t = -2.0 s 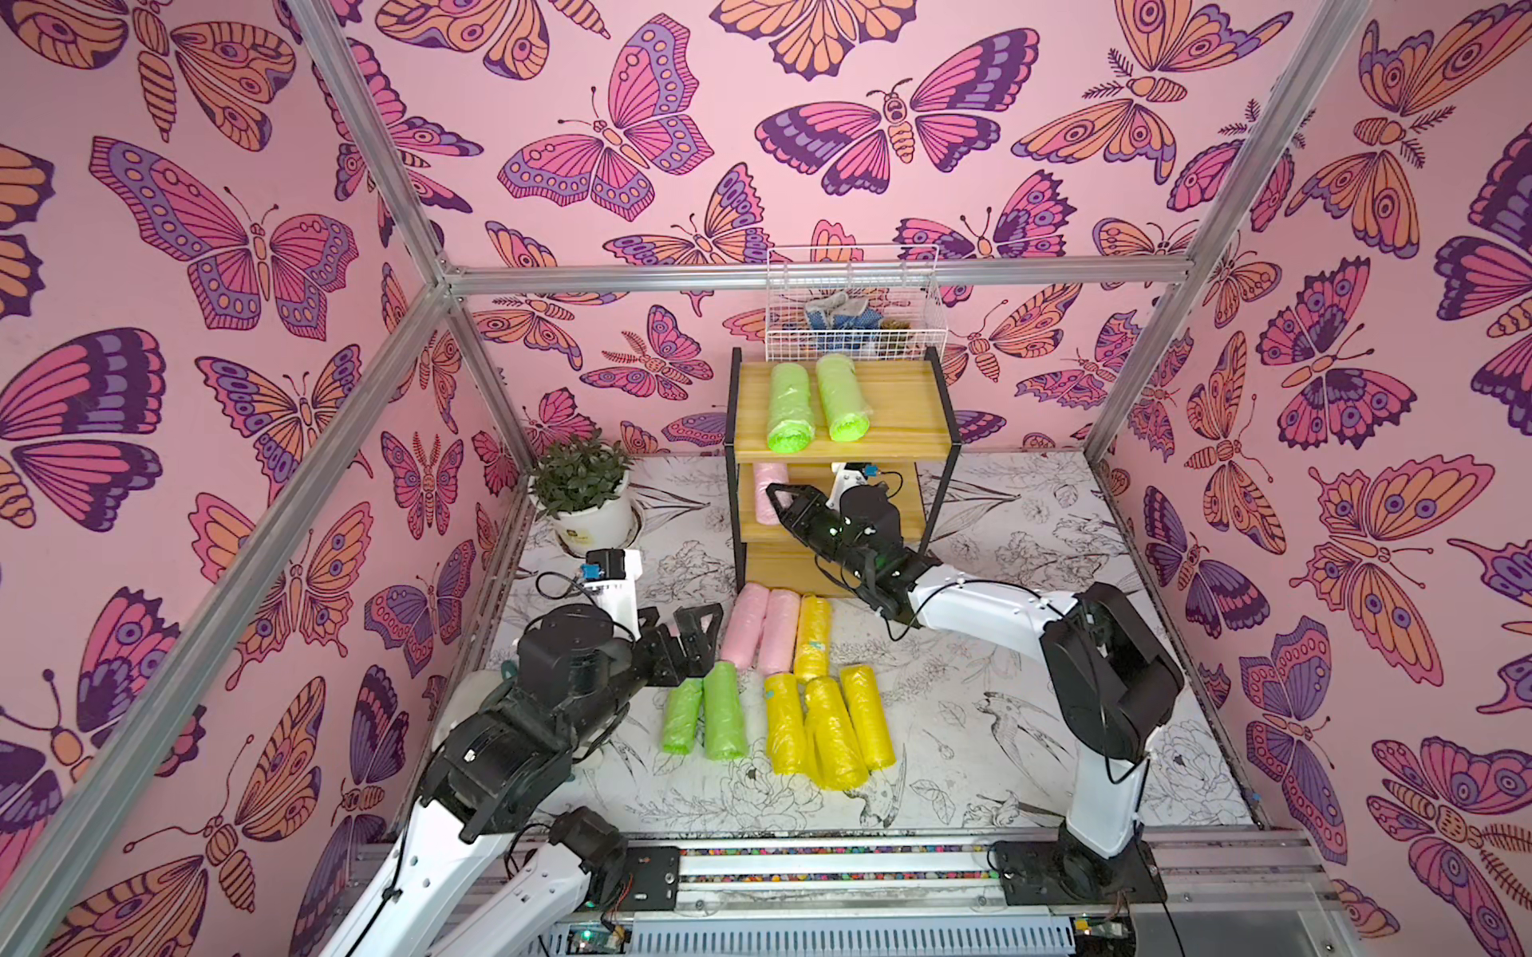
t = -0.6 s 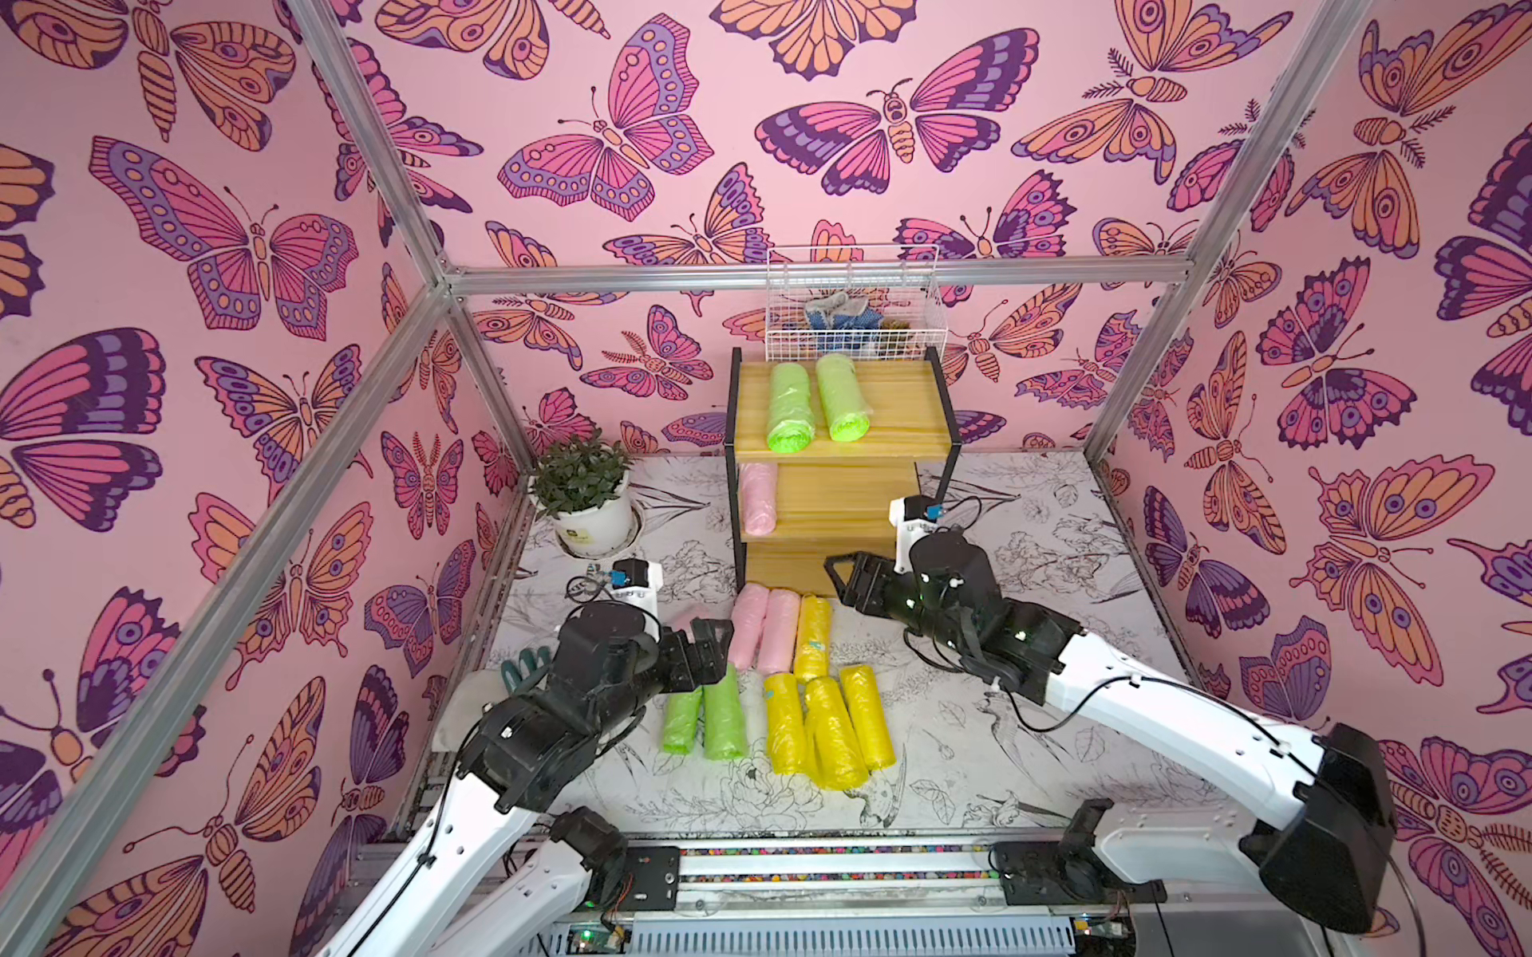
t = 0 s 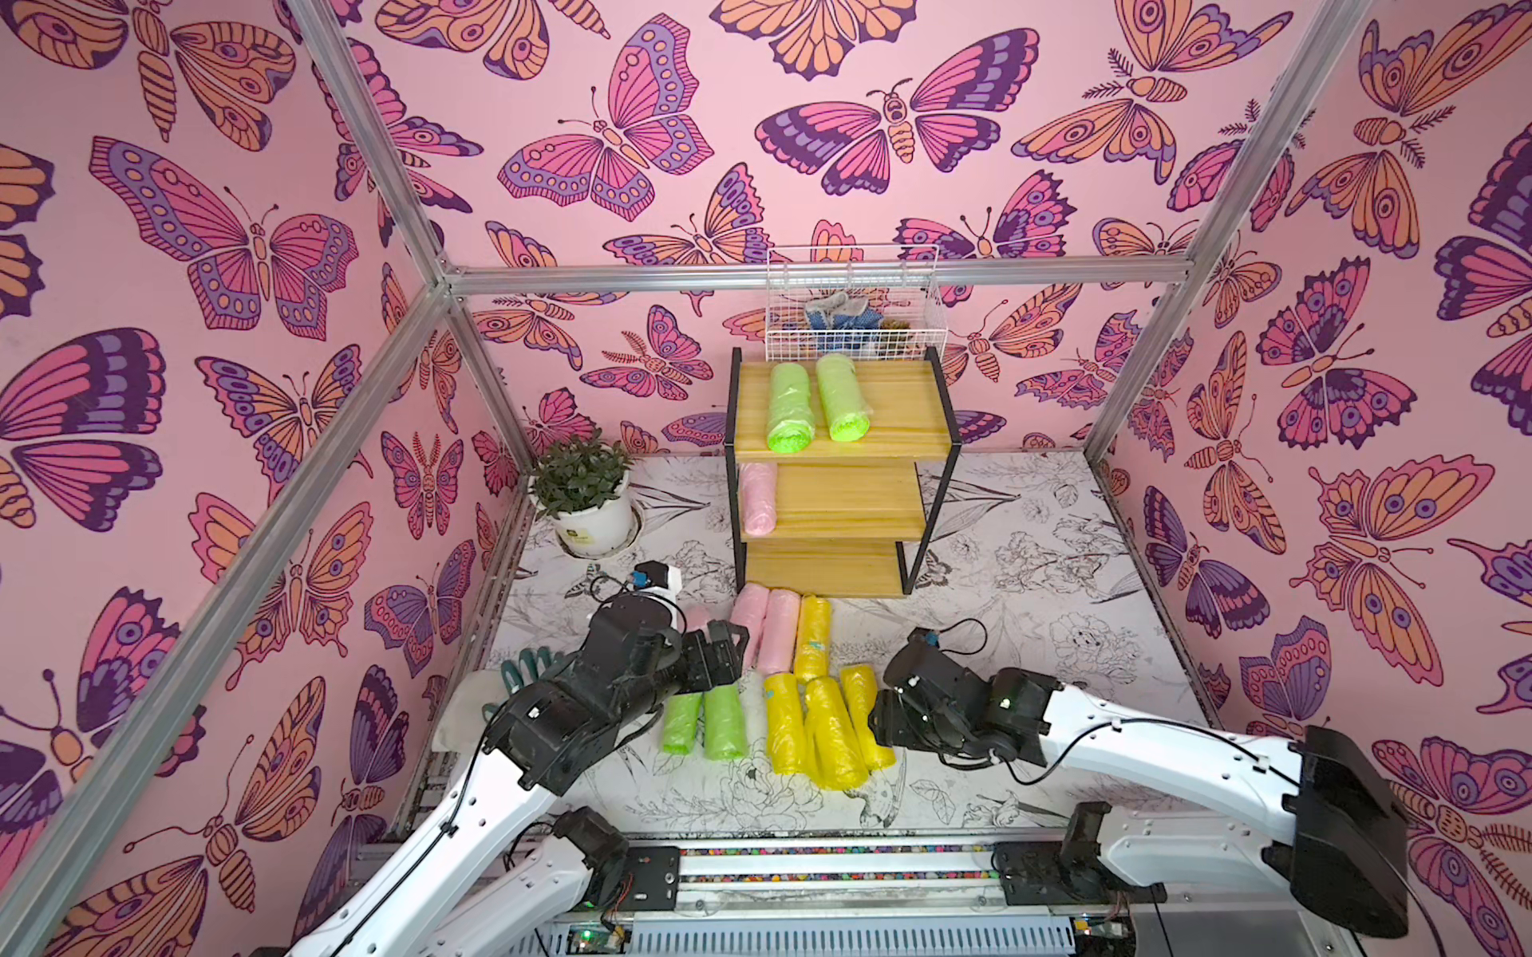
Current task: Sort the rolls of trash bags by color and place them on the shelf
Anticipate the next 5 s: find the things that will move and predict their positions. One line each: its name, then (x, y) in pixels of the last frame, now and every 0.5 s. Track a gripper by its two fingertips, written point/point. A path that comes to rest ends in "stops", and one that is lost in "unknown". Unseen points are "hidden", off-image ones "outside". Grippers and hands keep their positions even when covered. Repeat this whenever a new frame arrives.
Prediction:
yellow trash bag roll: (866, 715) (865, 713) (866, 711) (876, 655) (879, 596) (861, 574) (856, 564) (857, 557) (866, 572) (871, 577) (878, 585)
robot's right gripper: (870, 722)/(911, 727) (865, 741)/(896, 743) (855, 745)/(893, 746) (877, 703)/(899, 702) (865, 629)/(886, 632) (847, 605)/(866, 609) (846, 608)/(865, 611) (840, 603)/(879, 608) (853, 602)/(892, 609) stops

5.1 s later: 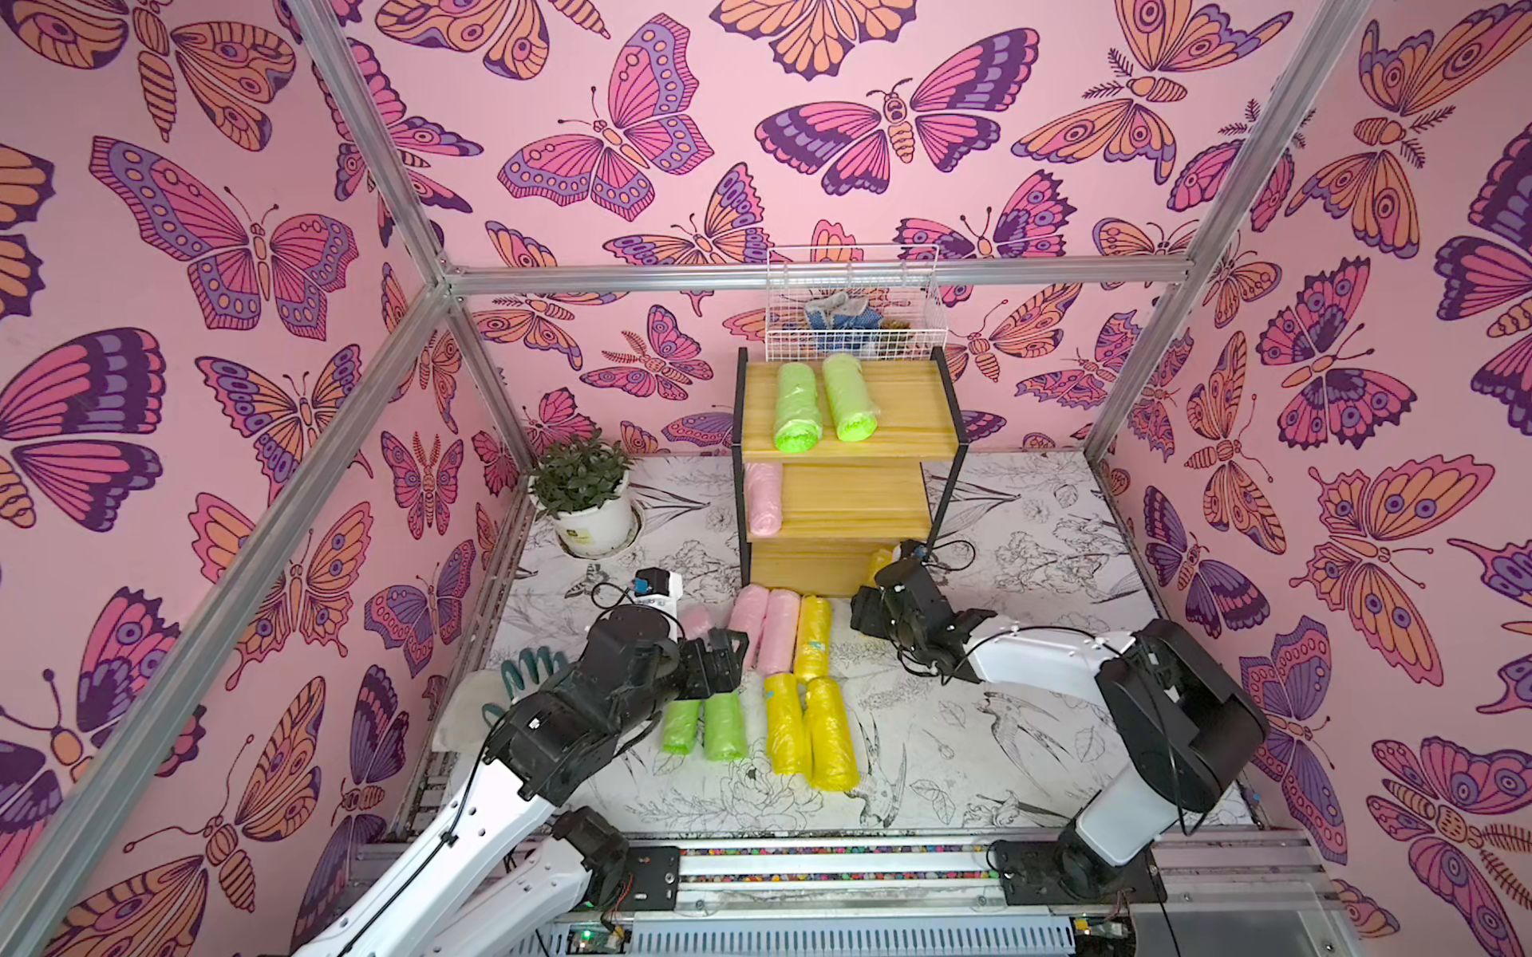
robot's left gripper: (688, 644)/(746, 639) (686, 650)/(745, 644) (733, 643)/(793, 650) (830, 638)/(880, 655) (864, 656)/(874, 658) (859, 664)/(869, 664) (876, 638)/(885, 638) (888, 608)/(898, 610) (870, 593)/(905, 601) (849, 619)/(895, 630) (790, 674)/(840, 678)
robot's right gripper: (854, 601)/(894, 610) (855, 627)/(894, 633) (917, 616)/(958, 624) (976, 647)/(1009, 656) (996, 656)/(1028, 666) (1000, 660)/(1033, 670) (1007, 664)/(1041, 674) (1014, 669)/(1049, 679) (1010, 673)/(1056, 683) (977, 679)/(1024, 686) (910, 697)/(965, 703)

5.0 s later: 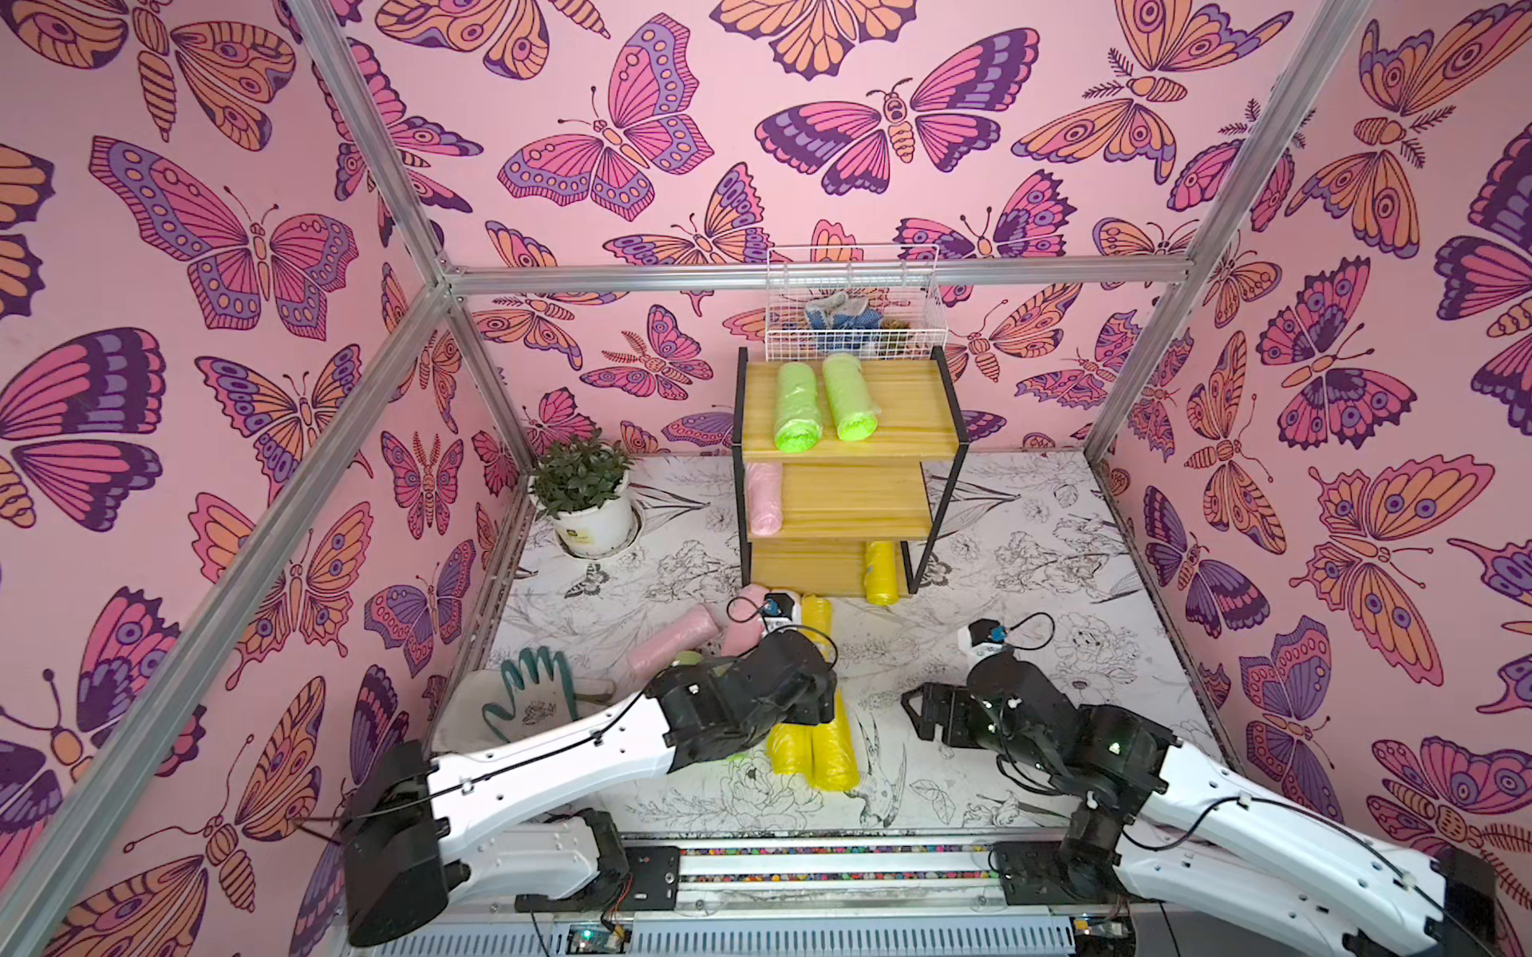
thick yellow trash bag roll: (831, 732) (831, 732) (831, 732) (831, 732) (831, 732) (827, 733) (832, 702) (842, 665) stops
robot's left gripper: (786, 676)/(835, 679) (737, 699)/(787, 694) (739, 705)/(792, 698) (795, 703)/(843, 700) (805, 716)/(853, 719) (821, 727)/(845, 729) (840, 680)/(865, 674) (846, 663)/(867, 649) stops
robot's right gripper: (903, 700)/(957, 705) (808, 749)/(860, 748) (836, 753)/(885, 747) (918, 726)/(969, 725) (923, 729)/(977, 726) (932, 729)/(983, 728) (896, 717)/(958, 694) (831, 731)/(890, 681) (874, 727)/(931, 674) (847, 737)/(901, 682) (864, 697)/(925, 654)

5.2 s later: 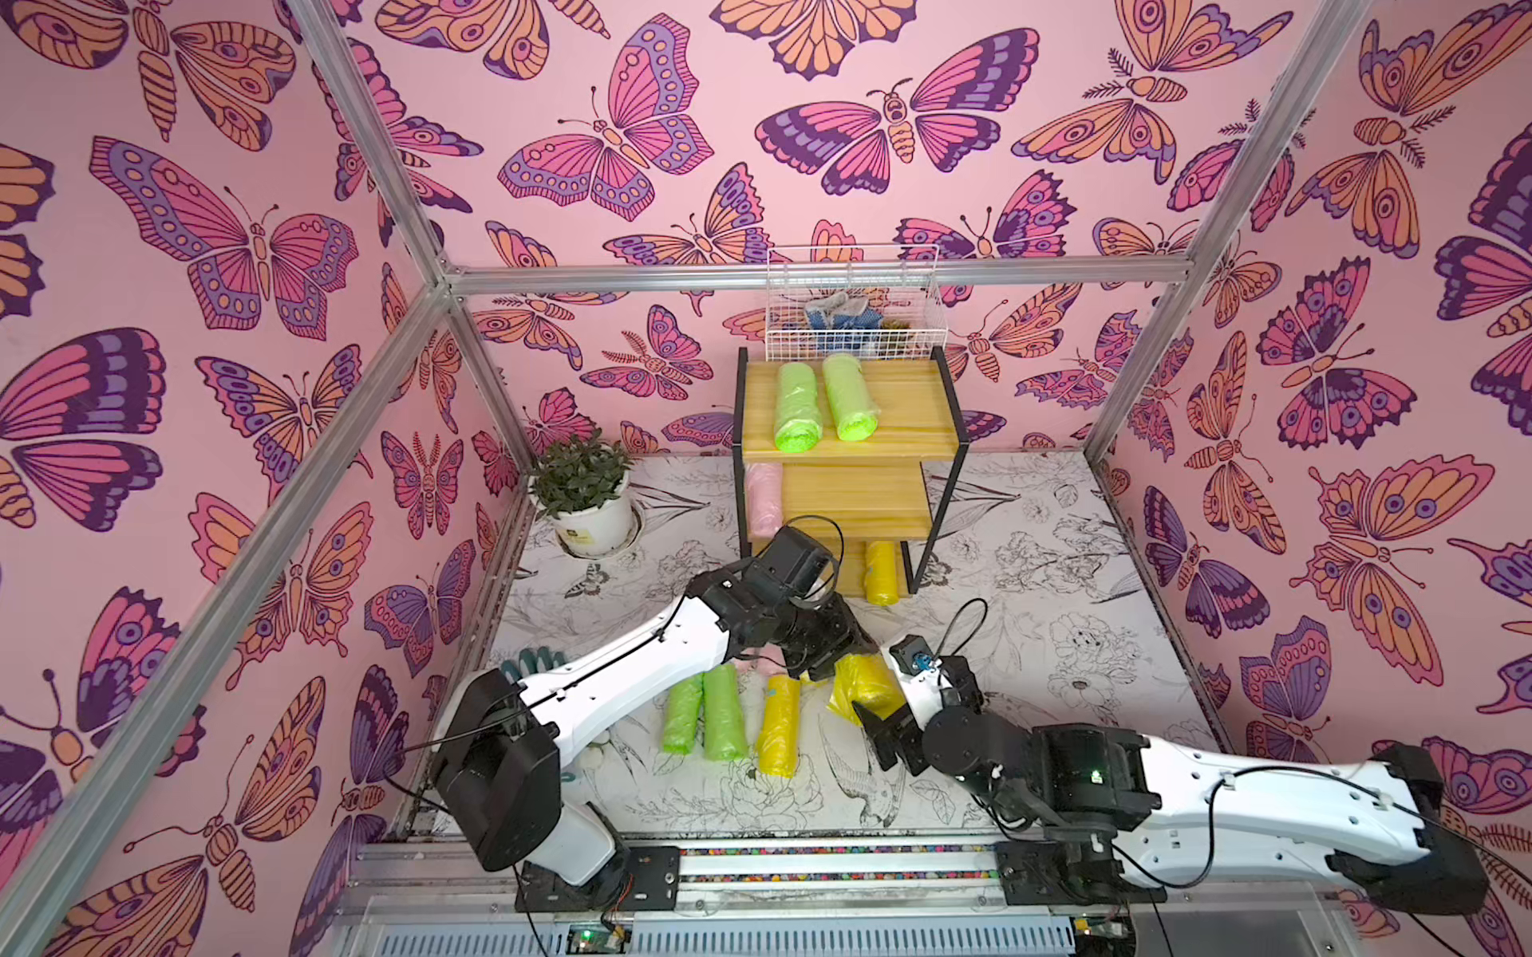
thick yellow trash bag roll: (852, 668) (856, 661) (861, 654) (869, 652) (876, 651) (866, 634) (852, 601) (831, 581) stops
robot's left gripper: (856, 666)/(876, 651) (856, 666)/(877, 650) (865, 656)/(884, 640) (863, 658)/(889, 637) (837, 665)/(888, 631) (739, 630)/(790, 614) (689, 631)/(741, 629) (666, 634)/(720, 635) stops
robot's right gripper: (855, 705)/(914, 660) (847, 710)/(907, 667) (862, 689)/(910, 663) (878, 679)/(883, 676) (891, 679)/(904, 673) (865, 662)/(878, 659) (842, 611)/(854, 611) (831, 587)/(843, 587) (826, 584)/(837, 584) (831, 583)/(843, 583) (828, 584)/(860, 586)

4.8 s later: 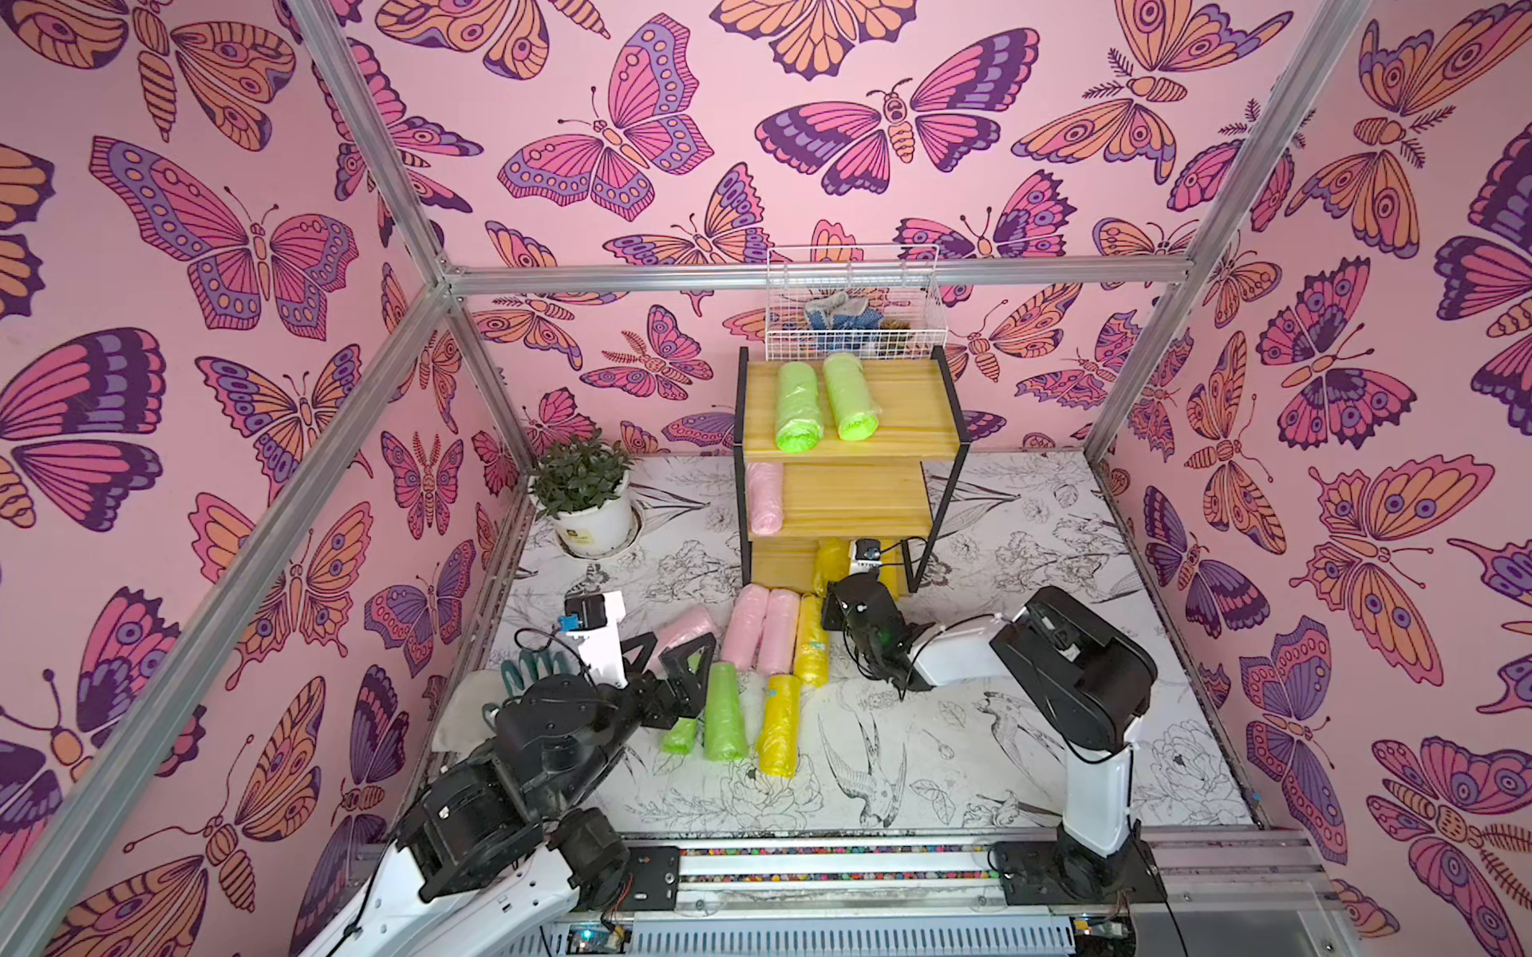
robot's left gripper: (656, 637)/(713, 637) (660, 638)/(717, 637) (668, 648)/(726, 648) (703, 678)/(760, 675) (753, 663)/(810, 664) (797, 645)/(849, 649) (785, 658)/(835, 659) (787, 644)/(838, 643) (797, 648)/(836, 649) (806, 646)/(828, 645) (798, 618)/(819, 611)
robot's right gripper: (831, 582)/(847, 583) (828, 588)/(865, 589) (832, 573)/(871, 576) (858, 551)/(894, 552) (932, 589)/(967, 589) (969, 634)/(1009, 634) (967, 654)/(1008, 653) (951, 658)/(992, 656) (949, 652)/(989, 652) (949, 652)/(989, 652) (941, 629)/(987, 631)

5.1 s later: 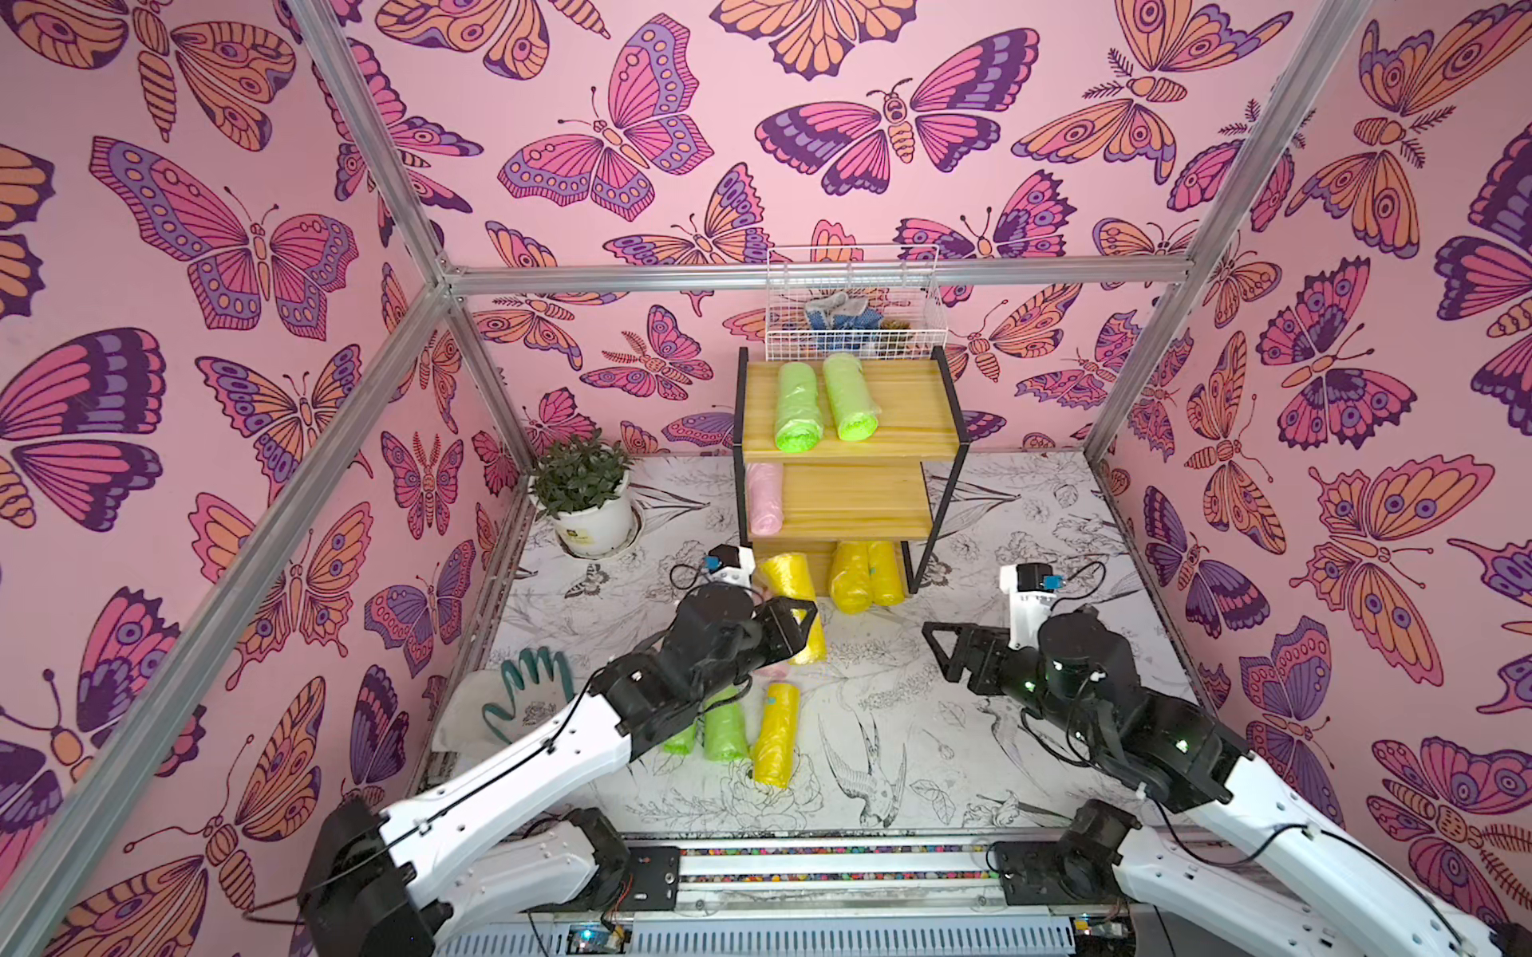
yellow trash bag roll: (795, 608) (787, 612) (776, 612) (769, 614) (769, 616) (782, 619) (810, 606) (804, 577) (795, 562) stops
robot's left gripper: (794, 616)/(813, 608) (795, 622)/(808, 612) (783, 620)/(792, 608) (784, 622)/(792, 609) (774, 623)/(782, 609) (752, 654)/(782, 623) (687, 662)/(724, 636) (652, 666)/(697, 642) stops
robot's right gripper: (924, 627)/(968, 632) (827, 634)/(850, 642) (804, 644)/(817, 652) (788, 640)/(801, 651) (780, 640)/(785, 646) (788, 648)/(799, 653) (815, 628)/(826, 637) (798, 575)/(806, 585) (792, 558)/(801, 569) (801, 554)/(811, 565) (799, 550)/(816, 570)

